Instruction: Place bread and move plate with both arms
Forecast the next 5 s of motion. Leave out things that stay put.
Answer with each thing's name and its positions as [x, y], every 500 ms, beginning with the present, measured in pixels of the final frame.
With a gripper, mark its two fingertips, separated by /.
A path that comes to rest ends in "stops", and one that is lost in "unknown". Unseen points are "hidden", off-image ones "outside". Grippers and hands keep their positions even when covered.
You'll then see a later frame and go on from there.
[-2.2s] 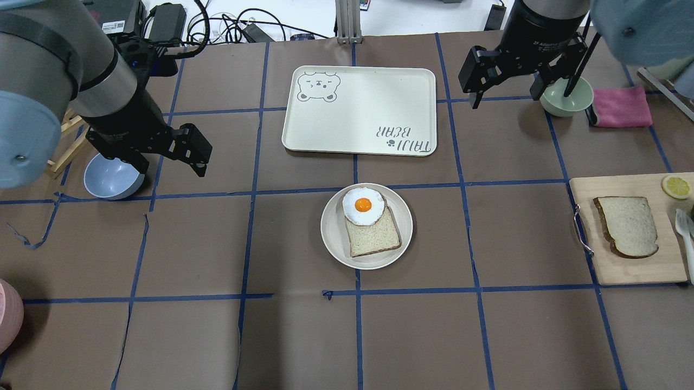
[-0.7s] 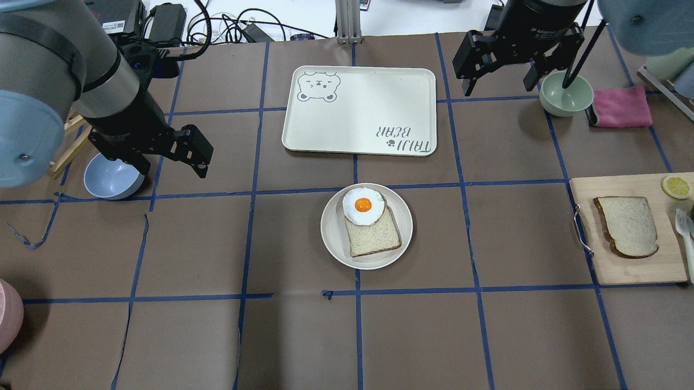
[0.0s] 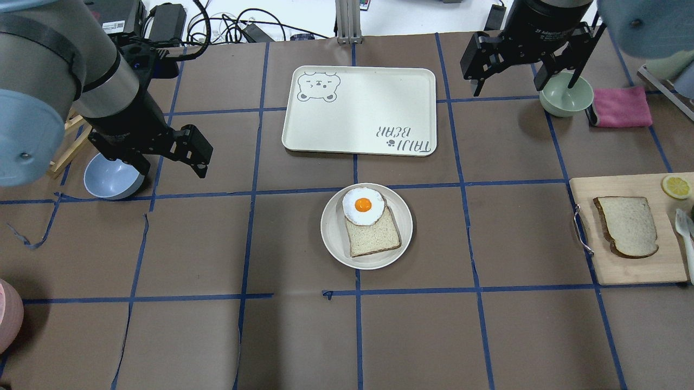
robot's left gripper: [150, 171]/[202, 173] [149, 171]/[202, 173] [149, 171]/[201, 173] [144, 173]/[197, 175] [140, 172]/[193, 173] [137, 175]/[190, 177] stops
robot's right gripper: [477, 91]/[535, 86] [477, 91]/[535, 87] [485, 102]/[541, 98] [551, 142]/[603, 140] [584, 185]/[630, 179] [589, 214]/[628, 206] [594, 227]/[625, 221] [604, 232]/[622, 228] [605, 231]/[618, 228] [611, 230]/[614, 230] [624, 224]/[627, 223]

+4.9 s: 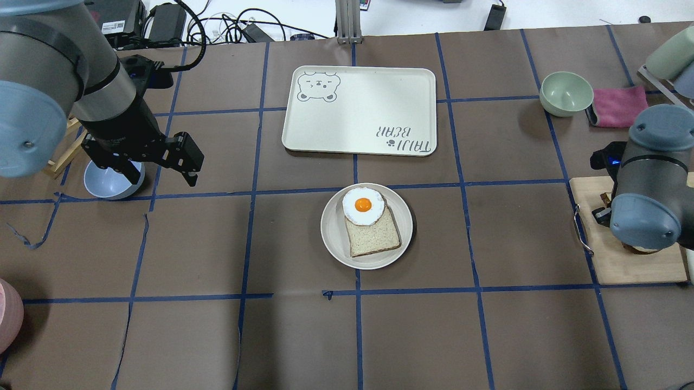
bread slice with dark crust: [635, 221] [611, 185] [587, 150] [451, 162] hidden hidden [366, 215] [369, 220] [373, 224] stops
robot's left gripper: [139, 180]/[192, 182] [140, 180]/[192, 182] [140, 180]/[193, 182] [140, 180]/[193, 182] [140, 180]/[193, 182] [140, 180]/[193, 182] [140, 180]/[193, 182] [140, 180]/[193, 182] [141, 180]/[193, 182] [140, 175]/[193, 177] [145, 167]/[196, 168]
robot's right gripper: [621, 226]/[624, 225] [638, 199]/[641, 198] [571, 151]/[574, 150] [427, 160]/[430, 160] [358, 187]/[361, 187] [355, 200]/[358, 199] [354, 216]/[356, 215] [360, 225]/[362, 224] [344, 218]/[360, 215] [382, 169]/[426, 157] [434, 131]/[485, 121]

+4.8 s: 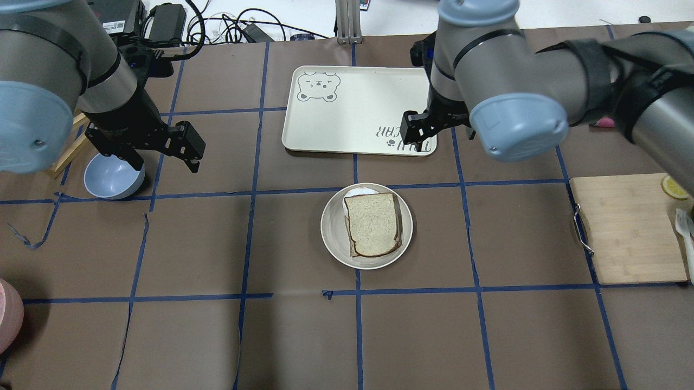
bread slice with dark crust: [373, 224] [373, 224] [373, 224] [373, 224] [373, 224] [373, 224] [372, 222] [375, 194] [365, 162] [365, 134] [367, 110]
round white plate: [367, 226] [367, 226] [367, 226] [367, 226] [367, 226] [367, 226] [367, 224] [368, 197] [358, 165] [357, 136] [357, 111]
pale bread slice: [372, 230] [372, 230] [372, 230] [372, 230] [372, 230] [372, 230] [372, 228] [374, 200] [365, 168] [362, 138] [361, 113]
fried egg: [363, 206] [363, 206] [363, 206] [363, 206] [363, 206] [363, 206] [362, 204] [363, 177] [354, 146] [355, 118] [357, 96]
robot's left gripper: [142, 168]/[194, 169] [153, 168]/[203, 169] [203, 175]/[247, 174] [265, 198]/[305, 197] [291, 216]/[325, 214] [303, 226]/[329, 224] [322, 226]/[325, 226] [325, 200]/[327, 200] [314, 167]/[316, 167] [309, 123]/[311, 123] [316, 104]/[318, 104]
robot's right gripper: [418, 145]/[465, 135] [441, 113]/[495, 102] [452, 101]/[507, 91] [455, 99]/[510, 92] [463, 96]/[519, 88] [472, 94]/[529, 87] stops

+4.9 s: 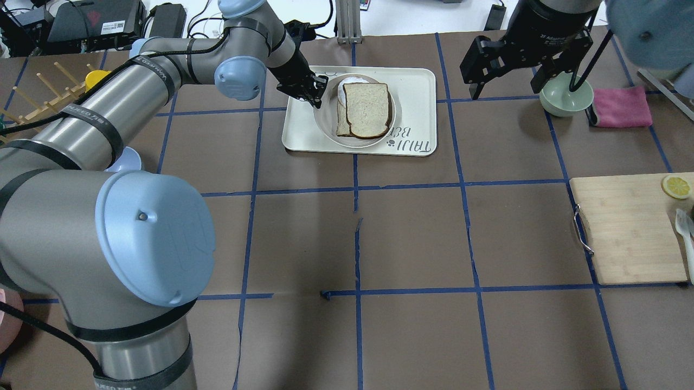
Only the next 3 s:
robot's left gripper: [316, 105]/[317, 105] [317, 108]/[321, 108] [296, 100]/[321, 100] [241, 93]/[280, 93] [193, 102]/[240, 99] [162, 135]/[216, 131] [152, 154]/[208, 145]

